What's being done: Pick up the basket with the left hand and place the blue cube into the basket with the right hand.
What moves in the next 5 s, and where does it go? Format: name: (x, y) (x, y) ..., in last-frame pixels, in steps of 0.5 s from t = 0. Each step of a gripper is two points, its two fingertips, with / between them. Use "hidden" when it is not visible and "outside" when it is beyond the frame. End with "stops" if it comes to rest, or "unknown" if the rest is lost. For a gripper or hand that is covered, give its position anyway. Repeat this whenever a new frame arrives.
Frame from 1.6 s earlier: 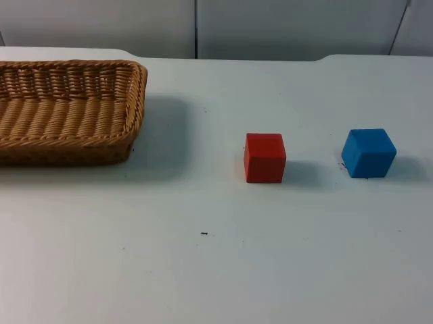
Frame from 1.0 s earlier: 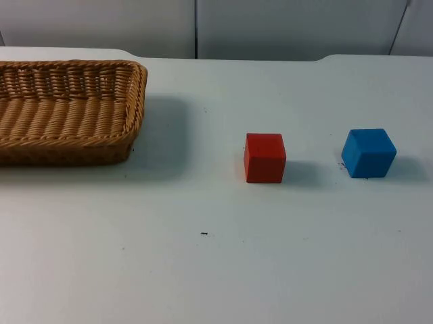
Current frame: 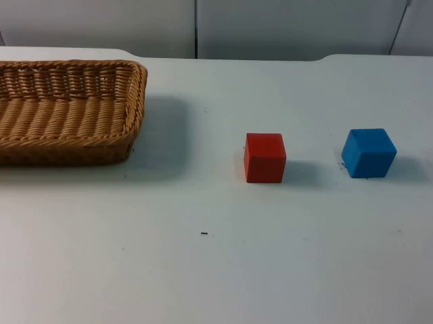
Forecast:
wicker basket: (66, 111) (66, 111) (66, 111) (66, 111) (66, 111) (66, 111) (66, 109) (68, 100) (73, 72) (49, 20) (47, 61)
robot's left gripper: outside outside outside/(54, 9) (28, 139)/(72, 82) (20, 166)/(53, 108) (46, 155)/(66, 99) (46, 162)/(66, 106) (48, 136)/(51, 129) (42, 110)/(44, 103) outside outside

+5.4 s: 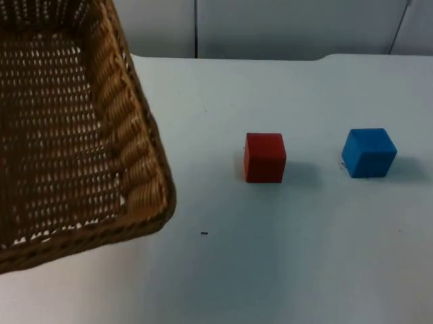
wicker basket: (61, 125) (78, 196) (91, 176) (94, 159) (97, 146) (98, 148) (99, 155) (99, 150) stops
blue cube: (369, 153) (369, 153) (369, 153) (369, 153) (369, 153) (369, 153) (369, 153) (369, 153) (369, 153) (374, 151) (381, 125)
robot's left gripper: outside outside outside outside/(3, 188) (1, 149)/(9, 145) (1, 149)/(9, 146) (14, 161)/(21, 157) (16, 158)/(23, 154) stops
robot's right gripper: outside outside outside outside outside outside (395, 94)/outside (367, 132)/(418, 136) (358, 149)/(404, 153) (360, 153)/(390, 157) (366, 123)/(398, 126)

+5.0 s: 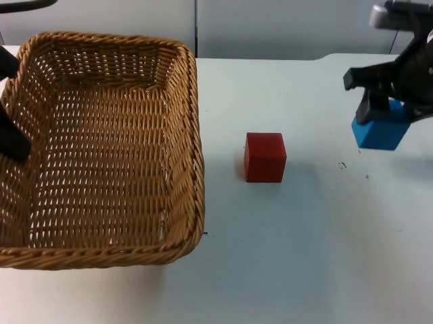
blue cube: (381, 125) (309, 86) (237, 47) (174, 27) (146, 84) (122, 126) (116, 128) (115, 126) (118, 136) stops
robot's right gripper: (366, 123)/(398, 126) (346, 19)/(384, 20) outside (136, 15)/(180, 8) (108, 93)/(147, 79) (100, 125)/(135, 109) (93, 126)/(127, 110) (93, 126)/(127, 110) (87, 128)/(132, 107) (80, 96)/(135, 75) outside

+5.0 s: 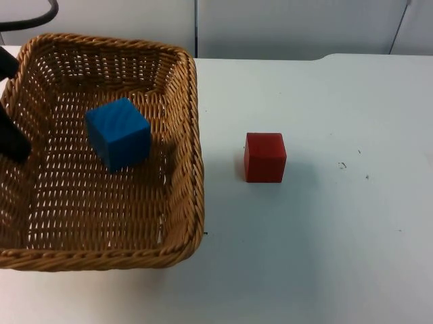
wicker basket: (100, 153) (104, 164) (107, 174) (110, 186) (113, 148) (113, 167) stops
blue cube: (118, 135) (121, 145) (124, 156) (127, 167) (130, 134) (132, 151) stops
robot's left gripper: (18, 158)/(25, 155) (18, 157)/(25, 153) (18, 157)/(25, 153) (41, 191)/(47, 188) (52, 157)/(57, 154) (55, 173)/(60, 170) (47, 175)/(64, 166) (34, 141)/(71, 122) outside outside outside

